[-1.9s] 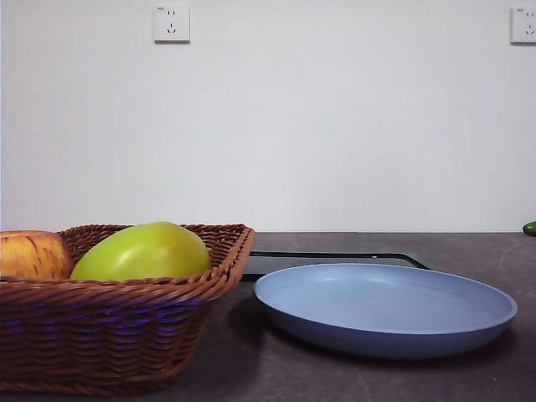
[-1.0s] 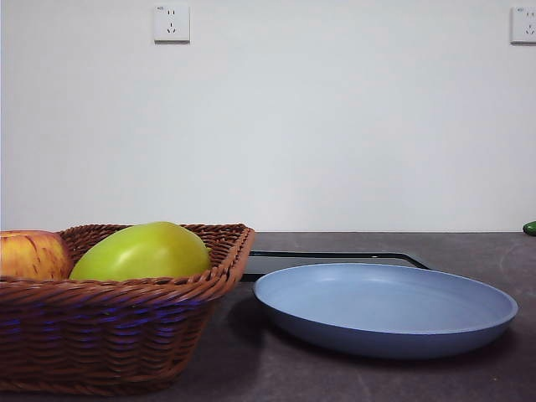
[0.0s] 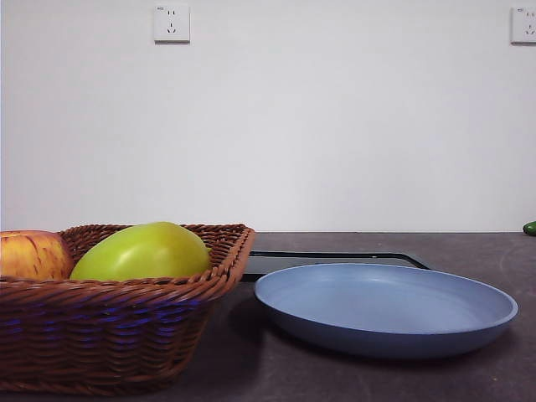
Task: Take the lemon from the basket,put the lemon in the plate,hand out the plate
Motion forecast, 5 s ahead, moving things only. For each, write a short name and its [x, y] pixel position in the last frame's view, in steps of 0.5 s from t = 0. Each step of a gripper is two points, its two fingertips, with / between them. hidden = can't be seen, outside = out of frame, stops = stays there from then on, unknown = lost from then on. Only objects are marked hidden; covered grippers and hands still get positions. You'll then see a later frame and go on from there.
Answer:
blue plate: [385, 310] [385, 310] [385, 310] [385, 310] [379, 310] [392, 217] [410, 133] [412, 122] [394, 188] [388, 181] [387, 188]
yellow lemon: hidden hidden hidden hidden hidden hidden hidden hidden [255, 63] [364, 136] [369, 154]
left gripper: outside [17, 28]/[1, 71] [67, 34]/[32, 81] [85, 68]/[33, 115] [82, 76]/[29, 117] [122, 104]/[71, 139] [156, 240]/[116, 246] [157, 274]/[127, 276] [281, 44]/[232, 64] [403, 125]/[345, 132] [406, 143]/[342, 149]
right gripper: outside outside [514, 195]/[534, 219] [478, 265]/[530, 287] [472, 300]/[481, 305] [486, 208]/[496, 214] [515, 125]/[525, 132] [518, 115]/[528, 122] [492, 183]/[501, 190] [487, 180]/[495, 186] [487, 182]/[495, 188]

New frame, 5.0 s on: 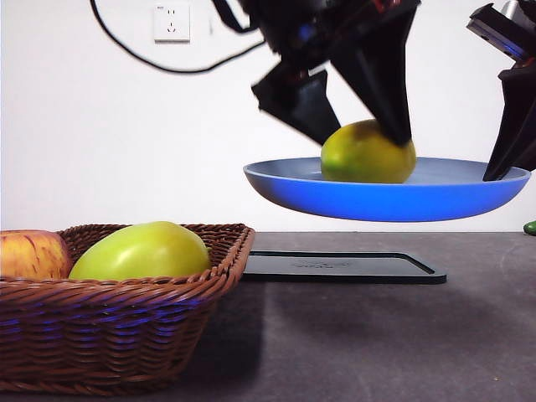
blue plate: [387, 188] [374, 192] [342, 237] [342, 253] stops
yellow lemon: [368, 155] [410, 167] [359, 229] [358, 243] stops
left gripper: [405, 143]/[342, 150] outside outside outside outside outside outside outside [56, 0]/[45, 9] [59, 0]/[49, 12] outside
right gripper: [487, 182]/[495, 188] [463, 185]/[470, 191] [409, 236]/[414, 239] [405, 246]/[424, 257] [422, 159]/[444, 171] [469, 49]/[501, 29] outside outside [501, 89]/[504, 95] stops

